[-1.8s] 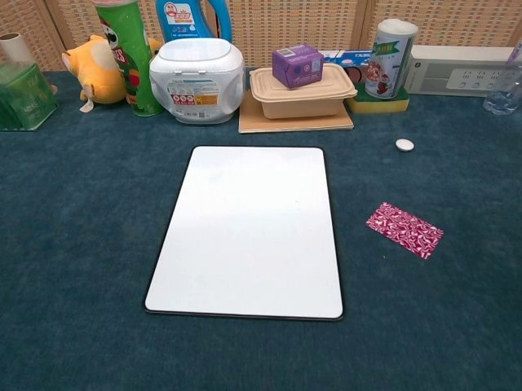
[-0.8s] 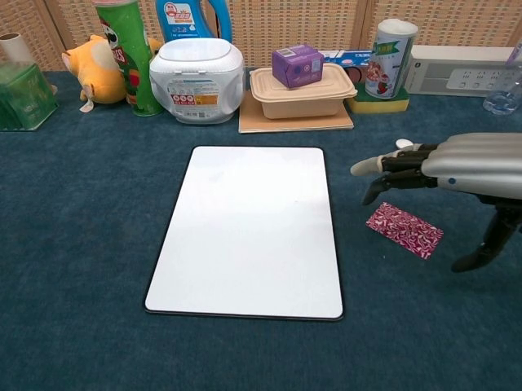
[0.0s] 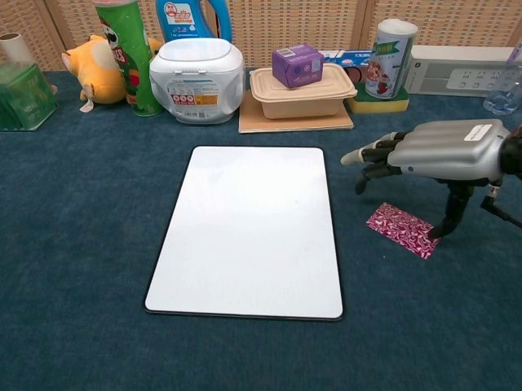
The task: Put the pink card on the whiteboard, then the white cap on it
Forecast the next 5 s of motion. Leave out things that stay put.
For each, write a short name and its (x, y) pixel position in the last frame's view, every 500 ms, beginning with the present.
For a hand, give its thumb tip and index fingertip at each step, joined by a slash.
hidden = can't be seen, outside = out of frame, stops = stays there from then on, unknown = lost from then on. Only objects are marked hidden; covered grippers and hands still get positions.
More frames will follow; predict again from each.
pink patterned card: (405, 231) (405, 231) (405, 231) (408, 232) (413, 231) (389, 215) (318, 207) (261, 214) (256, 212) stops
silver robot hand: (430, 236)/(359, 192) (446, 237)/(372, 194) (449, 243)/(375, 201) (448, 249)/(380, 211) (443, 247)/(384, 214) (414, 233)/(361, 199) (338, 226)/(296, 189) (281, 228)/(242, 179) (313, 190)/(275, 136) (391, 136)/(373, 109) (407, 145)/(396, 124)

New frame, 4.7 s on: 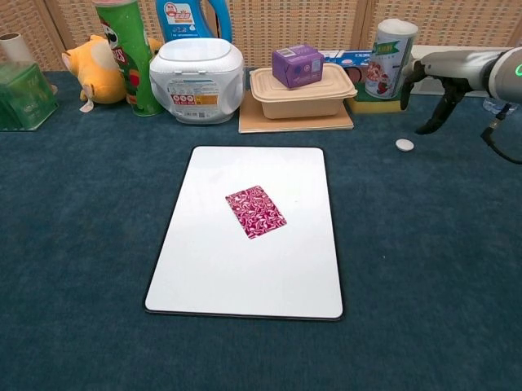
white round cap: (405, 145) (405, 145) (405, 145) (407, 146) (408, 147) (409, 147) (408, 147) (398, 147) (336, 168) (283, 190) (256, 200)
silver robot hand: (417, 132)/(403, 109) (400, 153)/(391, 134) (403, 155)/(396, 139) (402, 152)/(398, 139) (409, 153)/(403, 140) (416, 155)/(408, 141) (414, 155)/(410, 141) (405, 154)/(400, 140) (343, 177)/(337, 161) (291, 199)/(284, 181) (262, 208)/(259, 191)

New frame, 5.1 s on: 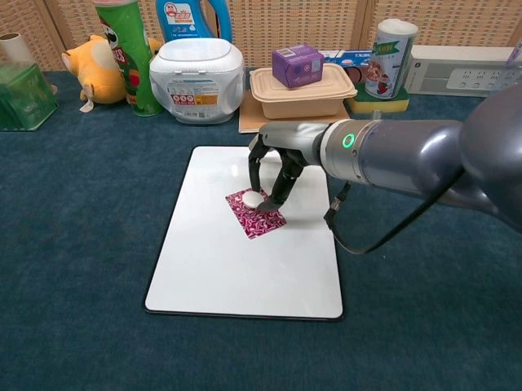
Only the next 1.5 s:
white round cap: (253, 200) (250, 207) stops
silver robot hand: (259, 208)/(256, 191) (261, 194)/(246, 159) (314, 178)/(280, 120) (452, 127)/(428, 54)

